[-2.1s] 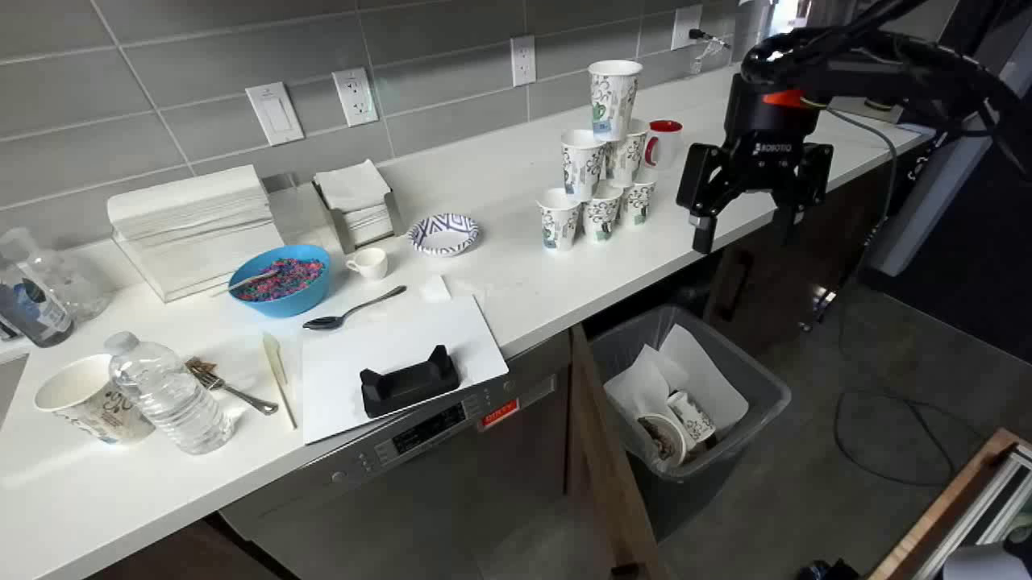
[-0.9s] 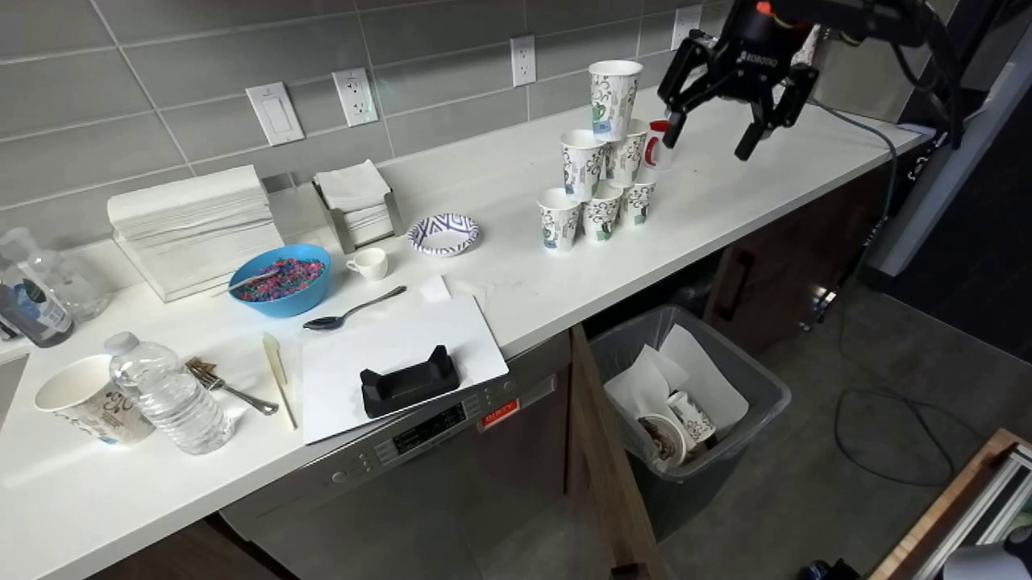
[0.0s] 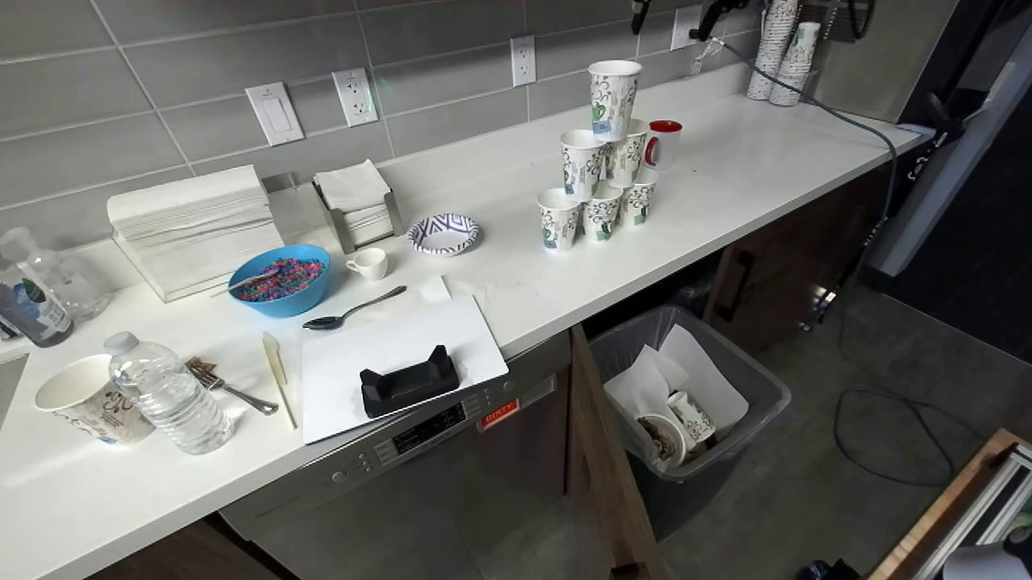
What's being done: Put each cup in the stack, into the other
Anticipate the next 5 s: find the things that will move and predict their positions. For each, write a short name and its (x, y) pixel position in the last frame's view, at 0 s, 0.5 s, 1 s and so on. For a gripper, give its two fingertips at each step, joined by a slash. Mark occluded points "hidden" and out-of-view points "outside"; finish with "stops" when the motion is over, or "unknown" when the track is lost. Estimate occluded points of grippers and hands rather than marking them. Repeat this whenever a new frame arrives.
gripper: (702, 35)/(641, 29) (675, 35)/(617, 29) (679, 26)/(623, 25) (677, 29)/(625, 32) (672, 40)/(622, 45) (669, 50)/(620, 55) (659, 66)/(613, 72) (651, 71)/(616, 75) (643, 71)/(616, 74) (628, 74)/(625, 74) (624, 65)/(622, 65)

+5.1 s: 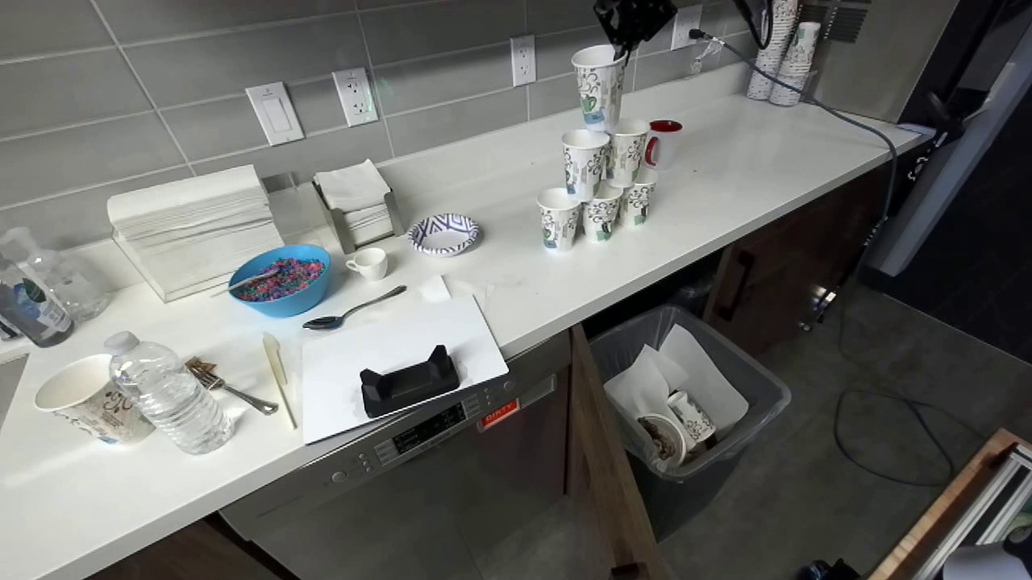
patterned paper cup: (600, 87) (592, 80) (588, 86) (585, 95) (583, 101) (582, 104) (582, 106) (583, 124) (584, 155) stops
gripper: (623, 63)/(621, 63) (618, 53)/(615, 53) (613, 61)/(611, 61) (608, 71)/(606, 71) (606, 77)/(604, 77) (605, 80)/(603, 80) (606, 82)/(604, 82) (613, 86)/(598, 86) (629, 79)/(587, 80) (676, 54)/(625, 56) (691, 81)/(642, 86)

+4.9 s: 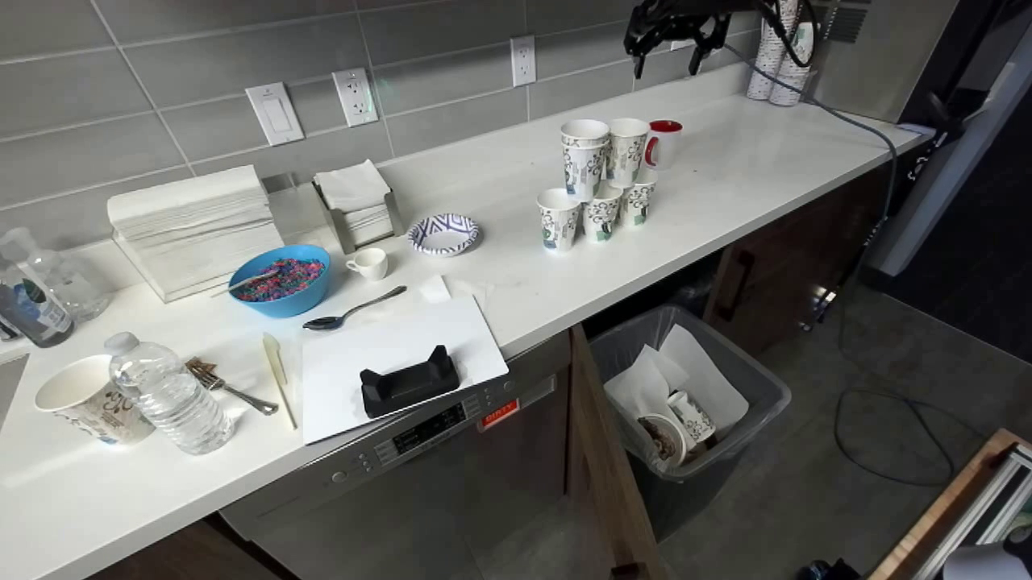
patterned paper cup: (626, 151) (626, 151) (626, 151) (626, 151) (627, 151) (628, 149) (624, 139) (614, 104) (604, 69) (595, 61) (591, 77)
gripper: (691, 71)/(641, 75) (689, 100)/(641, 105) (685, 106)/(639, 110) (681, 119)/(639, 122) (668, 127)/(645, 128) (653, 131)/(651, 131) (652, 120)/(651, 120) (662, 72)/(660, 72) (645, 14)/(643, 14) (626, 31)/(624, 31) (621, 43)/(619, 43)

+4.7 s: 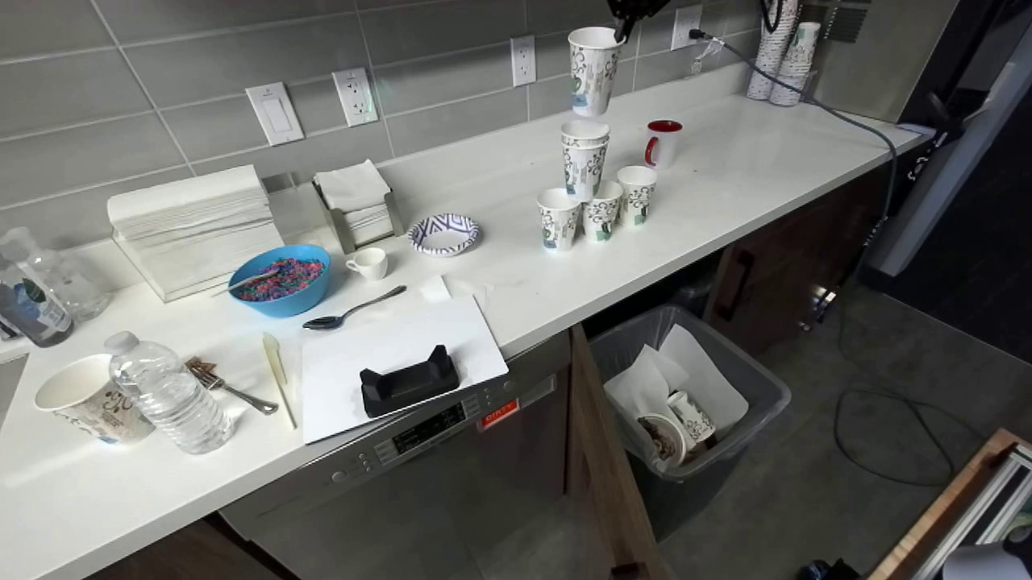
patterned paper cup: (593, 71) (590, 83) (587, 95) (586, 117) (585, 150) (585, 150) (583, 152) (580, 154) (578, 151) (576, 141) (564, 148)
patterned paper cup: (584, 164) (584, 164) (584, 164) (584, 164) (584, 164) (583, 165) (582, 167) (580, 169) (578, 167) (574, 158) (563, 165)
gripper: (624, 39)/(622, 39) (618, 51)/(616, 51) (616, 64)/(614, 64) (620, 75)/(609, 76) (630, 81)/(593, 83) (628, 112)/(583, 115) (626, 128)/(583, 132) (613, 139)/(591, 141) (602, 142)/(600, 142) (600, 132)/(597, 132) (586, 138)/(583, 138)

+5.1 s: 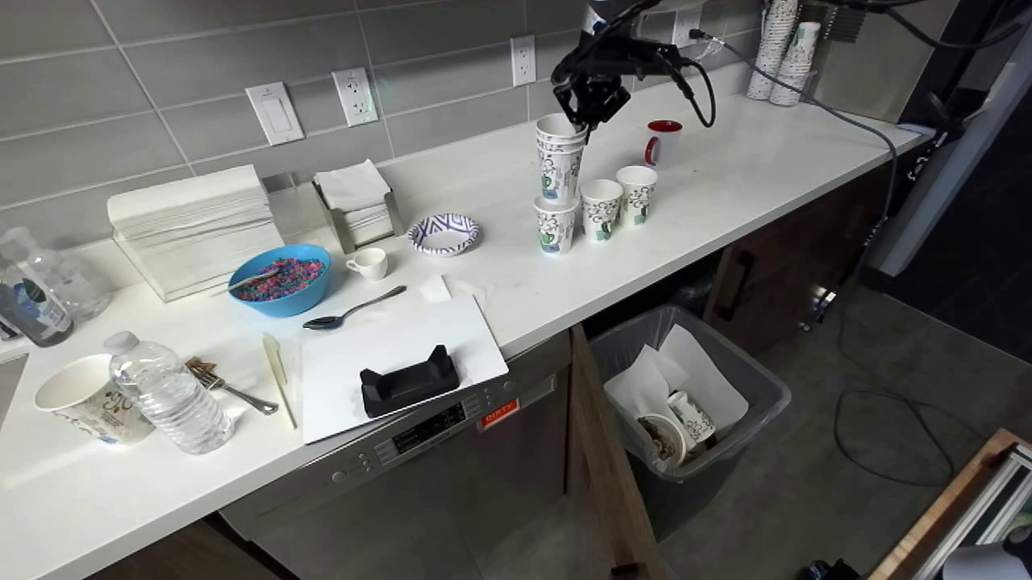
patterned paper cup: (560, 158) (558, 169) (553, 208) stops
patterned paper cup: (561, 150) (559, 161) (553, 202) stops
patterned paper cup: (560, 168) (558, 179) (553, 216) stops
patterned paper cup: (600, 209) (600, 209) (600, 209) (600, 209) (600, 209) (600, 209) (600, 209) (600, 209) (603, 204) (607, 198) (605, 168)
gripper: (584, 142)/(581, 142) (583, 152)/(580, 152) (589, 151)/(571, 152) (617, 135)/(575, 137) (648, 143)/(604, 147) (657, 166)/(613, 170) (656, 187)/(612, 190) (647, 191)/(606, 189) (634, 202)/(616, 201) (628, 189)/(626, 189) (626, 160)/(624, 160)

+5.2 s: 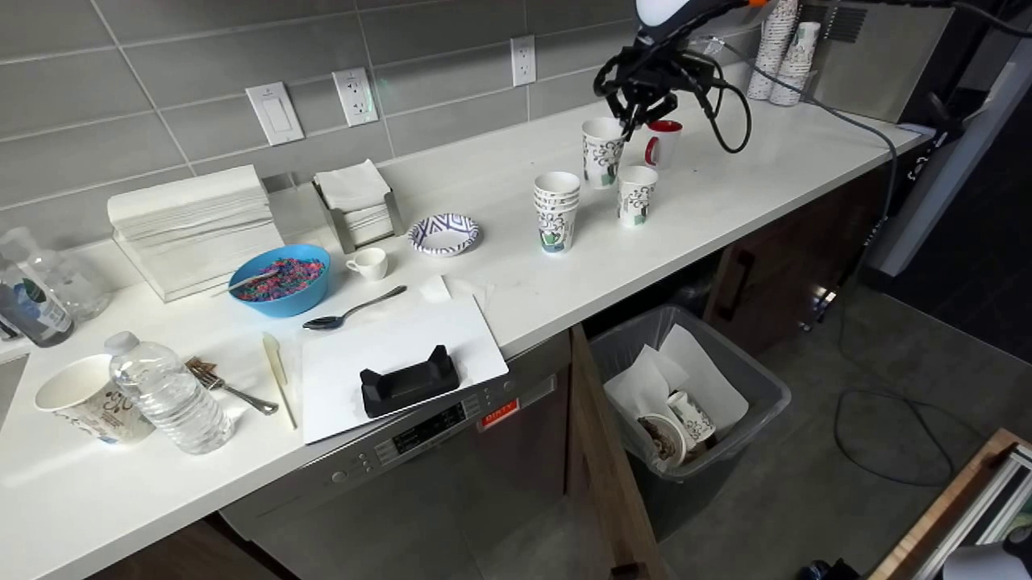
patterned paper cup: (603, 151) (620, 148) (637, 144) (647, 147) (646, 146) (643, 154) (639, 176) (637, 188) (633, 184) (622, 172) (612, 161)
patterned paper cup: (635, 195) (635, 195) (635, 195) (635, 195) (635, 195) (635, 195) (635, 195) (635, 195) (631, 191) (622, 180) (612, 169)
gripper: (627, 138)/(625, 138) (657, 101)/(655, 100) (674, 117)/(672, 117) (672, 134)/(670, 134) (670, 133)/(668, 133) (668, 133)/(666, 132) (668, 143)/(660, 141) (676, 155)/(643, 149) (669, 175)/(628, 168) (648, 190)/(631, 187) (634, 172)/(632, 171)

